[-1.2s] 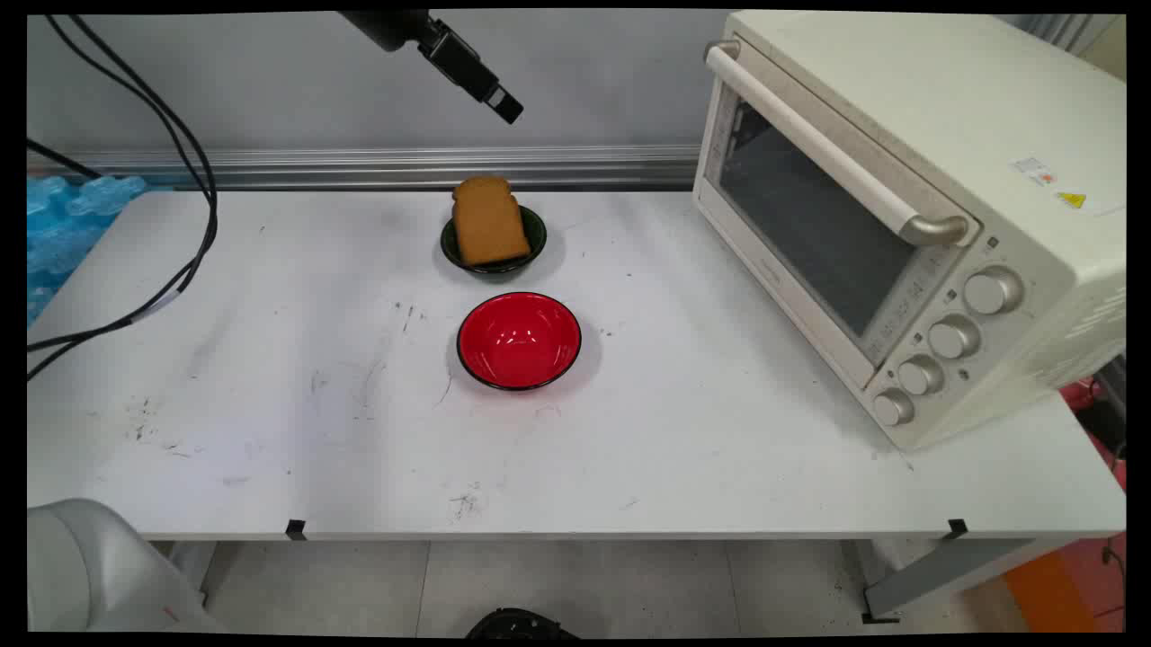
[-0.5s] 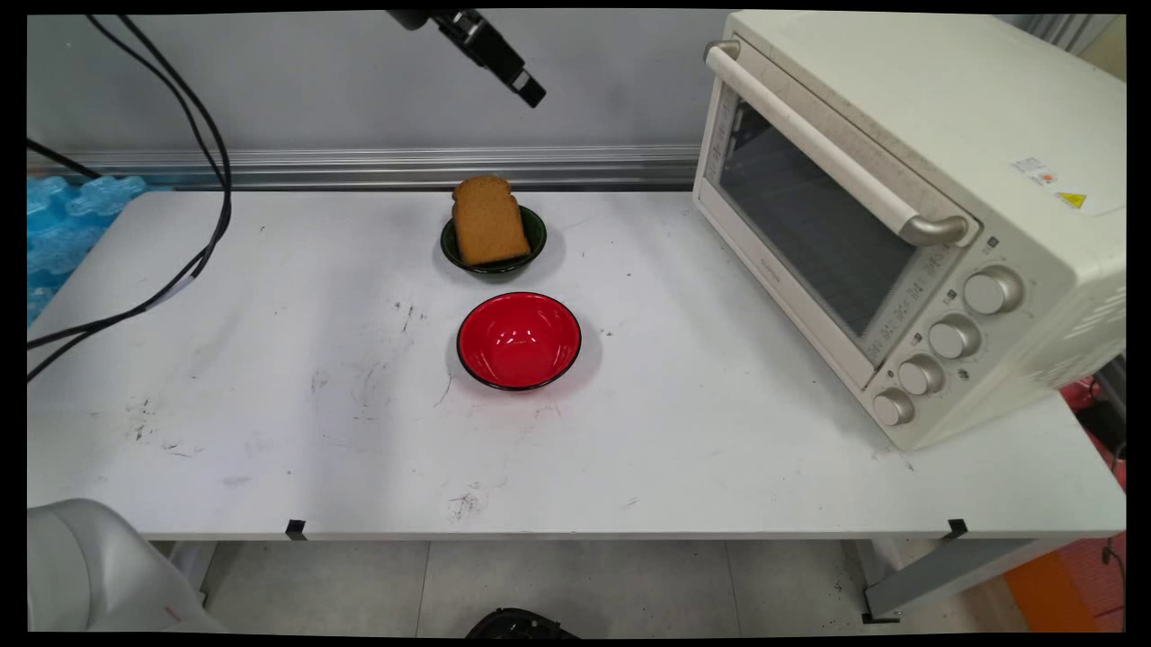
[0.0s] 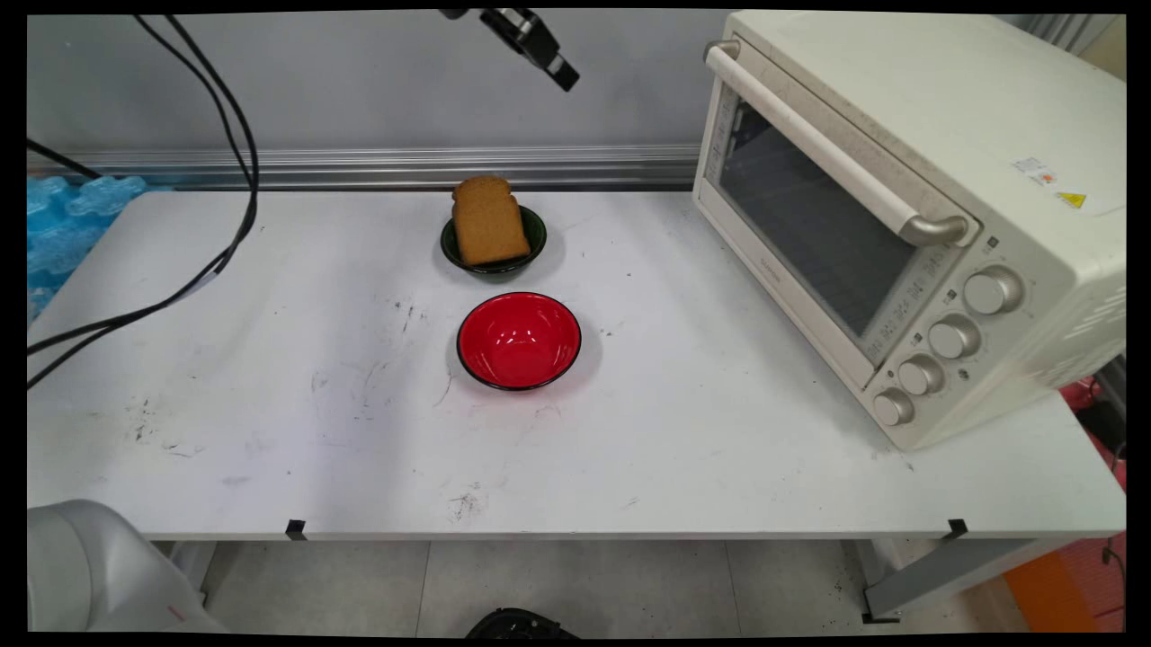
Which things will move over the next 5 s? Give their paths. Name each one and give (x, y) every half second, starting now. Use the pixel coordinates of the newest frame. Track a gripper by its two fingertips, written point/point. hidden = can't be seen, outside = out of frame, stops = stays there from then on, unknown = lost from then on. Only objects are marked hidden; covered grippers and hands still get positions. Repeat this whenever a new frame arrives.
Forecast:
black robot gripper: (568, 88)/(575, 77) (612, 94)/(618, 83) (656, 95)/(661, 84) (699, 88)/(705, 78) (743, 70)/(749, 59) (768, 58)/(774, 47) (776, 64)/(783, 53) (781, 77)/(787, 66) (785, 90)/(791, 79) (778, 100)/(784, 90) (764, 112)/(769, 101)

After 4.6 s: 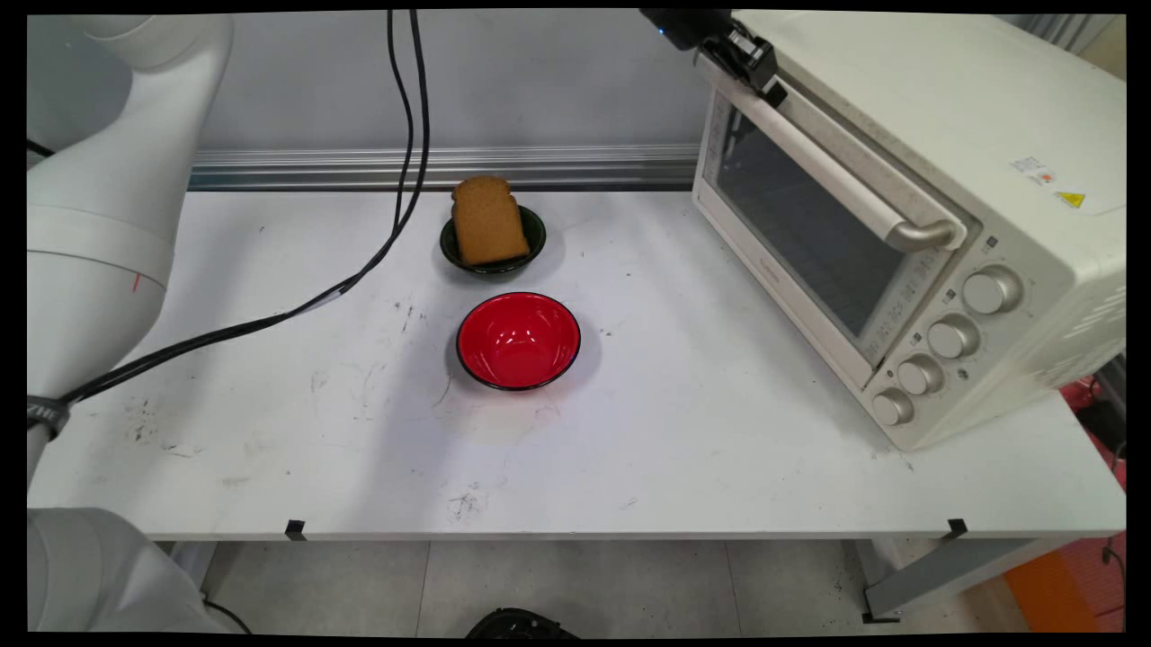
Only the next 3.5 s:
toaster oven door: (809, 205) (800, 209) (786, 216) (767, 225) (748, 236) (734, 247) (724, 255) (718, 261)
black robot gripper: (777, 102)/(782, 92) (760, 114)/(766, 104) (732, 130)/(738, 119) (699, 149)/(704, 138) (668, 170)/(674, 160) (649, 189)/(655, 179) (636, 207)/(641, 197) (626, 217)/(631, 208)

